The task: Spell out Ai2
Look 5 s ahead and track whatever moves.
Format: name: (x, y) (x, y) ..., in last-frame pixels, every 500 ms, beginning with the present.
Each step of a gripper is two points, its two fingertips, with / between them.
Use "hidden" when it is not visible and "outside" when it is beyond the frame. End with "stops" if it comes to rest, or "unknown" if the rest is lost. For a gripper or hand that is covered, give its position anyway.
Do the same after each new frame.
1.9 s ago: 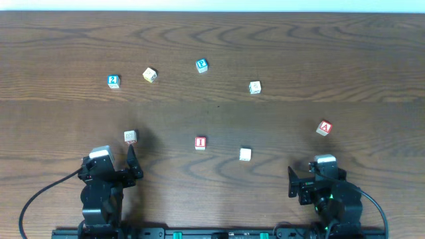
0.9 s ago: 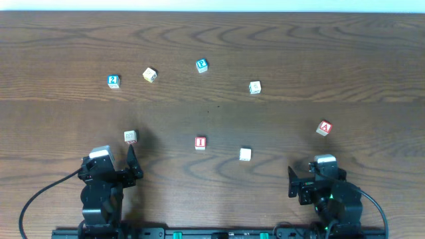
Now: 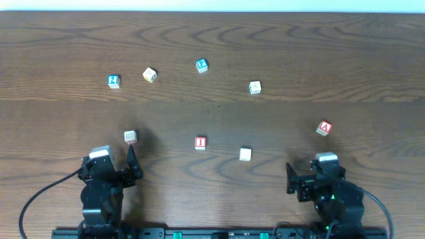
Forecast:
robot's right gripper: (288, 164)/(321, 159) (270, 158)/(281, 155) (244, 140)/(256, 142) (194, 128)/(221, 126) (185, 146)/(214, 140) (190, 149)/(213, 145) (195, 147)/(207, 145) (202, 146)/(210, 145) (215, 91)/(223, 92) (213, 108)/(220, 109) (214, 107)/(221, 108)

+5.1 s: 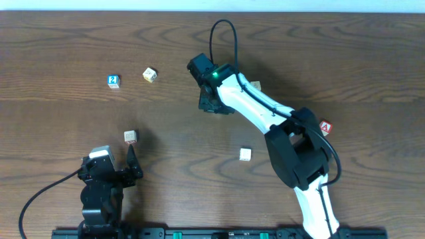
robot's right gripper: (214, 107)/(222, 108) (215, 107)/(223, 107) (212, 108)/(225, 108) (211, 109)/(234, 109) (225, 43)/(266, 40) (310, 54)/(354, 58) (322, 90)/(363, 95) (310, 113)/(339, 125) (309, 122)/(334, 137) (314, 125)/(330, 135) (316, 125)/(328, 132)

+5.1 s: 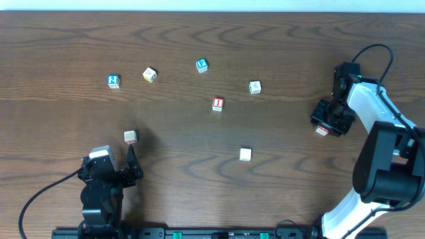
red letter A block: (323, 128) (322, 127) (323, 110) hidden hidden hidden hidden hidden hidden hidden hidden
robot's right gripper: (316, 125)/(327, 131) (317, 128)/(325, 132) (318, 109)/(325, 112) (229, 73)/(238, 73) (196, 90)/(203, 90) (196, 100)/(203, 101) (198, 103)/(206, 104) (198, 105)/(206, 106) (200, 106)/(207, 107) stops

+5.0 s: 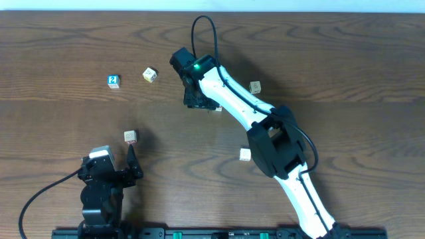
robot's left gripper: (97, 153)/(130, 147) (97, 153)/(130, 147) (97, 153)/(130, 147) (97, 153)/(130, 147) (97, 153)/(130, 147) (97, 153)/(130, 147) (97, 153)/(130, 147) (120, 149)/(148, 148) (107, 141)/(141, 140) (82, 80)/(120, 79) (80, 63)/(112, 62)
robot's right gripper: (199, 105)/(210, 106) (198, 103)/(210, 104) (197, 101)/(211, 101) (195, 99)/(210, 99) (192, 91)/(211, 91) (190, 31)/(219, 28) (261, 16)/(294, 16) (275, 85)/(310, 81) (273, 115)/(309, 107) (271, 114)/(310, 105) (271, 109)/(309, 100)

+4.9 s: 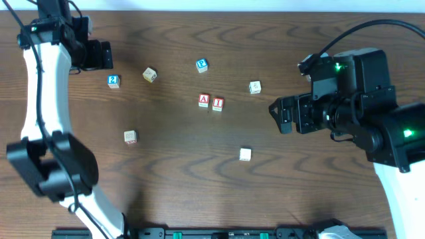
robot's left gripper: (79, 63)/(111, 62) (96, 72)/(123, 72) (95, 67)/(122, 68) (97, 74)/(123, 76) (95, 77)/(121, 80) (102, 83)/(121, 85) (106, 83)/(117, 84) (109, 77)/(116, 78) (154, 47)/(162, 48) (242, 86)/(249, 90) (235, 103)/(241, 106)
robot's right gripper: (271, 109)/(309, 100) (271, 110)/(309, 101) (271, 112)/(309, 104) (271, 110)/(309, 101) (271, 110)/(309, 101) (270, 109)/(309, 100) (270, 107)/(308, 99) (271, 103)/(309, 94) (329, 85)/(381, 83) (365, 110)/outside (373, 123)/outside

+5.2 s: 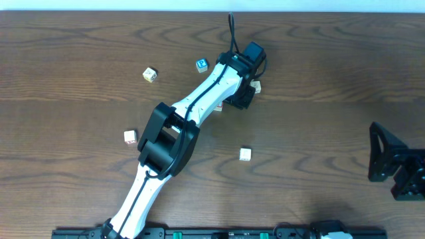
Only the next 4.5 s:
robot's left gripper: (233, 101)/(240, 104) (230, 106)/(237, 108) (230, 106)/(237, 108) (230, 106)/(237, 107) (230, 106)/(237, 107) (228, 106)/(239, 108) (227, 100)/(240, 102) (227, 88)/(242, 91) (218, 46)/(219, 46) (142, 45)/(143, 45)
robot's right gripper: (373, 123)/outside (373, 123)/outside (373, 123)/outside (373, 123)/outside (373, 123)/outside (373, 123)/outside (373, 123)/outside (373, 123)/outside (367, 94)/(367, 94) (290, 80)/(290, 80)

